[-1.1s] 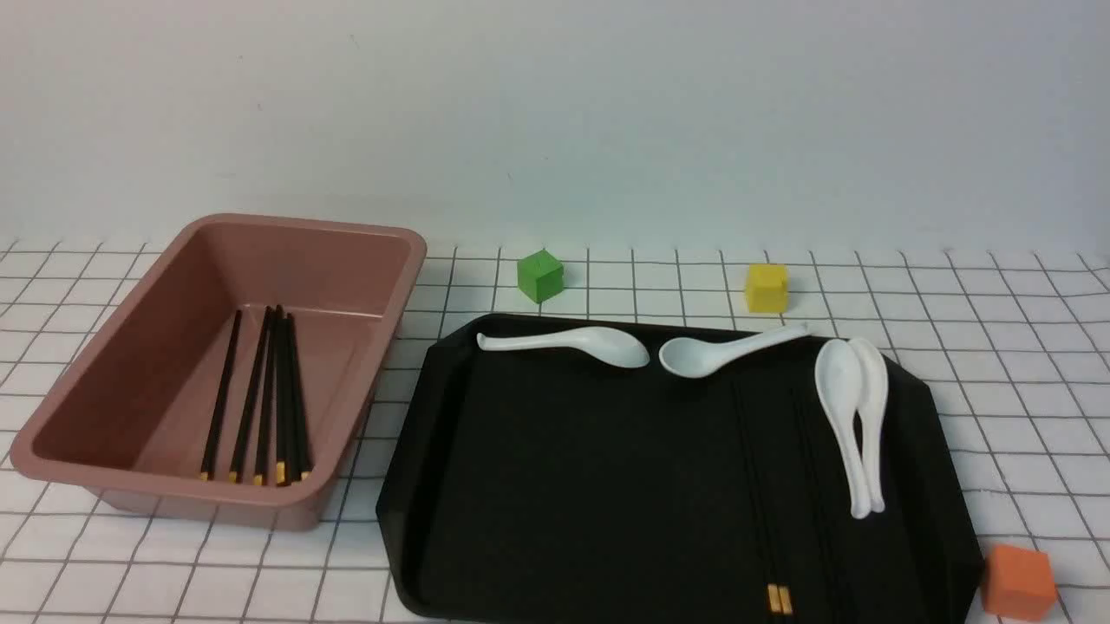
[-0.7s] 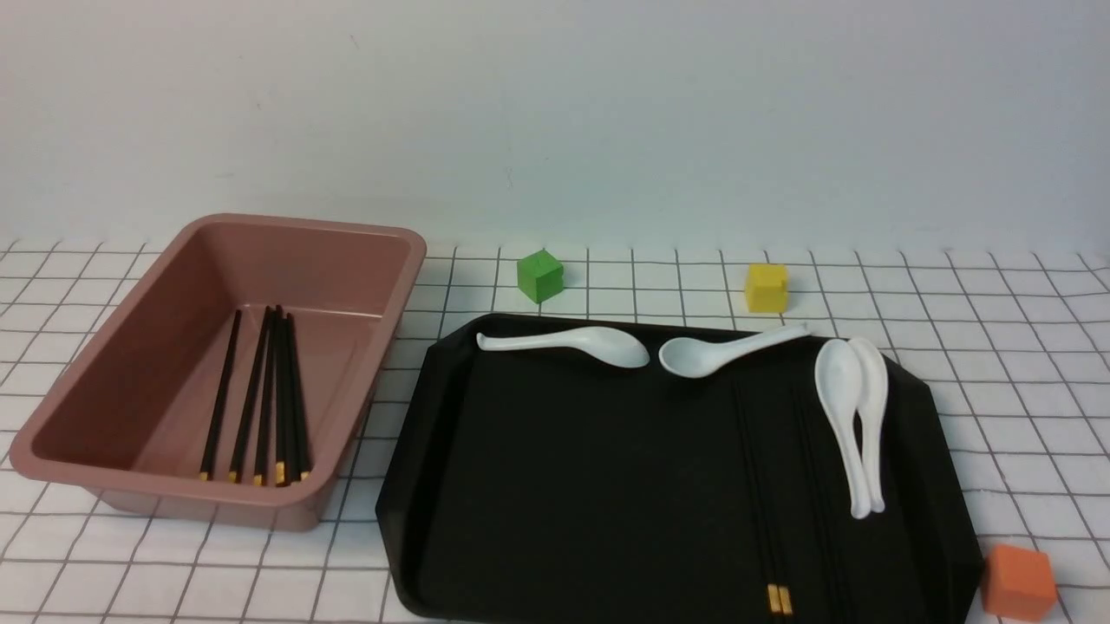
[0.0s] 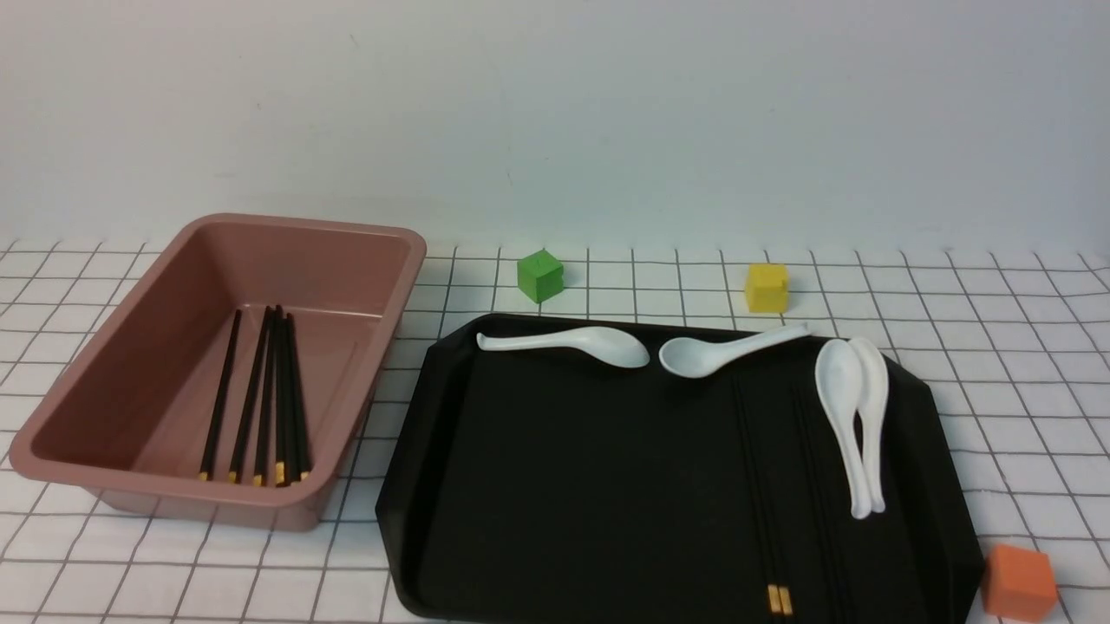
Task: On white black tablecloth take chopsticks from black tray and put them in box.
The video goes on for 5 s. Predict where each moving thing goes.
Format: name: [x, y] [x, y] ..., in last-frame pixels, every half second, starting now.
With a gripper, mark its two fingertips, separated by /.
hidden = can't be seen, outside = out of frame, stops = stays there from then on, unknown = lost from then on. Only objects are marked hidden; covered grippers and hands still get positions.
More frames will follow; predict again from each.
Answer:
black chopstick with gold band: [756, 499] [756, 499] [756, 499] [756, 499] [756, 499] [756, 499] [651, 422] [454, 277] [303, 212] [246, 309] [196, 392]
black chopstick with gold band: [767, 499] [767, 499] [767, 499] [767, 499] [767, 499] [767, 499] [661, 422] [463, 277] [322, 213] [295, 310] [272, 393]
robot's right gripper: outside outside outside outside [790, 564]/[822, 562] [746, 556]/[789, 554] [760, 572]/[780, 571] [647, 414]/[667, 418] [228, 293]/[249, 292] [230, 343]/[257, 336] [649, 85]/[650, 85]

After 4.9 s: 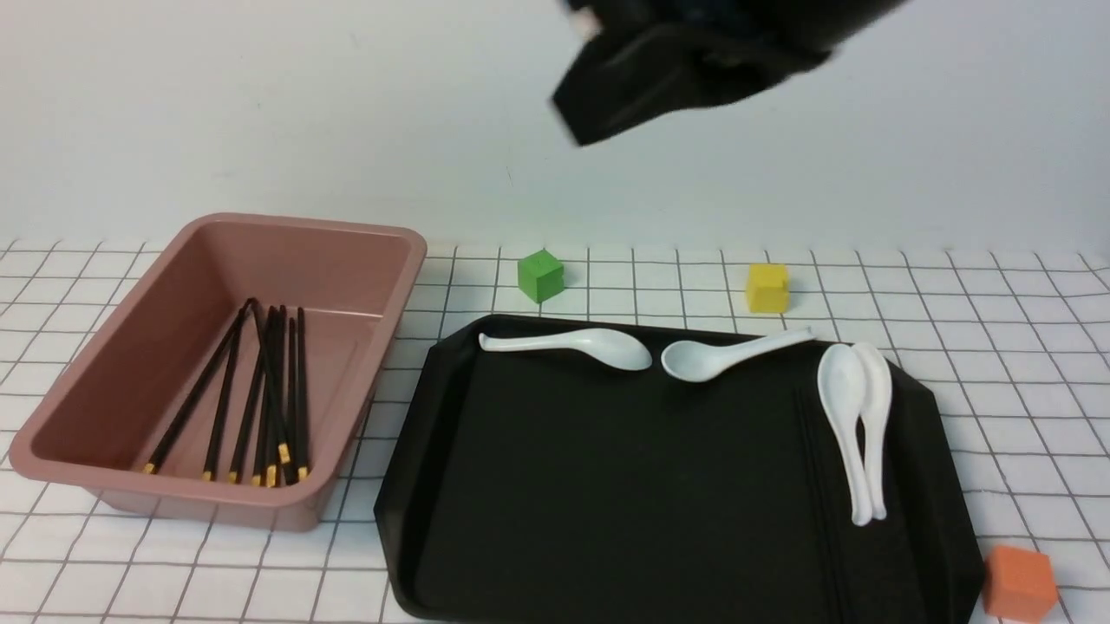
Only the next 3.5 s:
robot's right gripper: [569, 107]/[569, 107] [1045, 401]/[1046, 400] [1023, 505]/[1025, 502] [1023, 504]/[1026, 499] [1044, 558]/[1050, 551] outside outside outside

